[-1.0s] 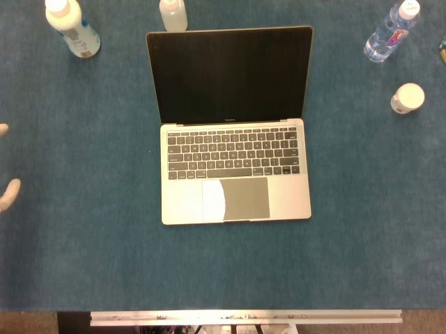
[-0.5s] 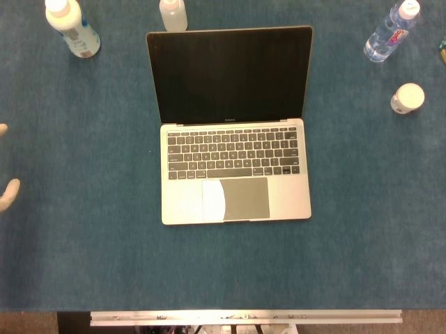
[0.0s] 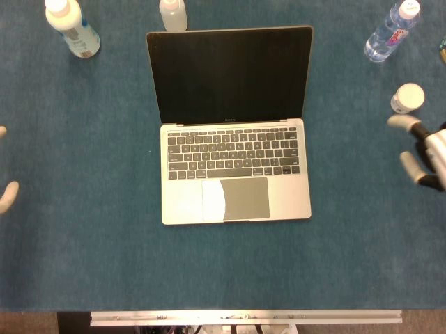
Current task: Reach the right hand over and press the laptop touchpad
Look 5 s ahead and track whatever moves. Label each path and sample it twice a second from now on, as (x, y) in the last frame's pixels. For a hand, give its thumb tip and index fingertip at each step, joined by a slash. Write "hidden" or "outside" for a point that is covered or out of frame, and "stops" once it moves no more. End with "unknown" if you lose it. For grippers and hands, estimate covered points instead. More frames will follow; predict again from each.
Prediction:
left robot hand: (15, 184)/(4, 129) (4, 187)/(0, 134) (3, 189)/(0, 135) (1, 190)/(0, 136) (1, 190)/(0, 136) (1, 190)/(0, 136) (0, 191)/(0, 137) (0, 191)/(0, 138) outside outside outside
right robot hand: (404, 154)/(390, 122) (323, 193)/(319, 190) (310, 213)/(304, 205) (306, 221)/(302, 218) (304, 218)/(299, 213) (302, 221)/(292, 211) (301, 220)/(289, 210) (302, 218)/(290, 209) (303, 220)/(291, 210) (303, 218)/(291, 209) (317, 208)/(305, 197)

